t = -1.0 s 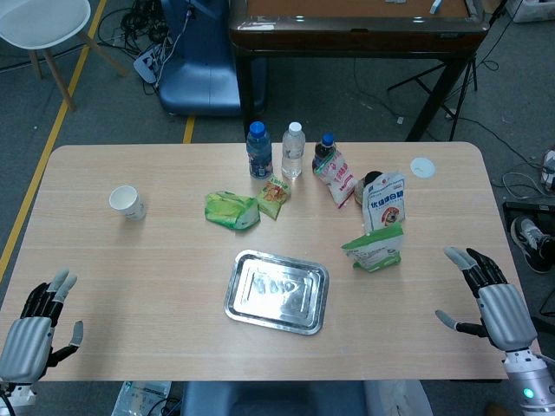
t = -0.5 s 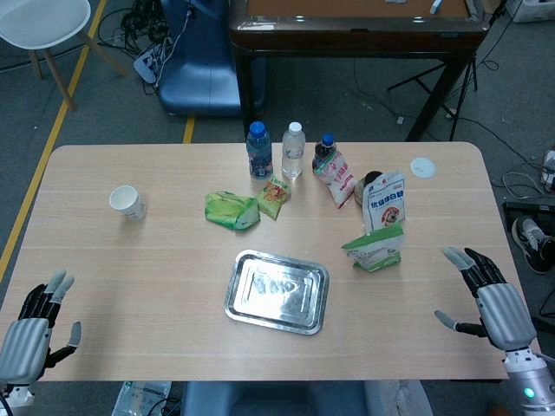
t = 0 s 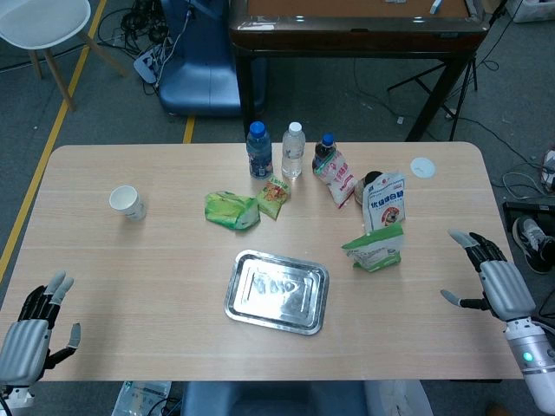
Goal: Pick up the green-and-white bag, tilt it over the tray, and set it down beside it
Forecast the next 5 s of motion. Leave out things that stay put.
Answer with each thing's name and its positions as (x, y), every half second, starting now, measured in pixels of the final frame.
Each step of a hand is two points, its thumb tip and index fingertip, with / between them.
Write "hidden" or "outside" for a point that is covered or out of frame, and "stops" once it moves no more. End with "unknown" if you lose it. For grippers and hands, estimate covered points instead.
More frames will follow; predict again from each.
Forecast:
green-and-white bag: (376, 248) (376, 248) (375, 248) (376, 250) (375, 251) (370, 250) (371, 252) (364, 254) (332, 266) (309, 270) (304, 274)
right robot hand: (441, 291)/(448, 231) (426, 275)/(431, 221) (399, 275)/(403, 228) (395, 280)/(398, 241) (393, 279)/(397, 244) (372, 276)/(382, 241) (371, 270)/(382, 247) (380, 262)/(375, 251) (349, 269)/(339, 258) (327, 273)/(316, 263) (321, 273)/(310, 262)

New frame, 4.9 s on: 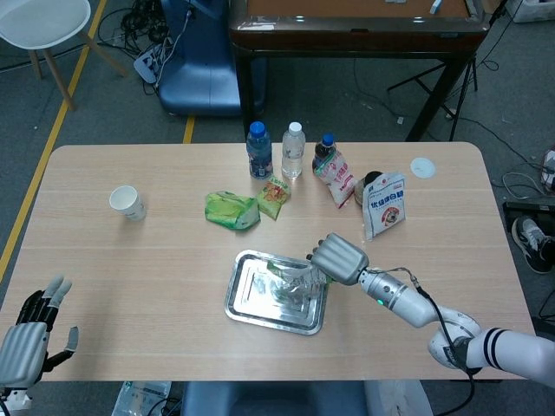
green-and-white bag: (304, 274) (304, 274) (327, 263) (343, 262) (341, 270) (339, 277) (345, 278) (355, 282) (360, 285) stops
left robot hand: (75, 327)/(70, 282) (74, 328)/(68, 283) (77, 328)/(73, 284) (84, 328)/(82, 283) (86, 327)/(84, 282) (88, 327)/(86, 282) (91, 327)/(90, 281) (92, 327)/(91, 281) (91, 327)/(90, 281) (90, 325)/(89, 279) (87, 324)/(87, 279)
right robot hand: (321, 272)/(310, 262) (323, 276)/(310, 263) (342, 263)/(331, 255) (359, 264)/(350, 255) (356, 274)/(349, 259) (350, 290)/(347, 259) (358, 296)/(357, 263) (355, 293)/(351, 259) (368, 294)/(364, 262) (397, 300)/(393, 259) (437, 304)/(436, 258)

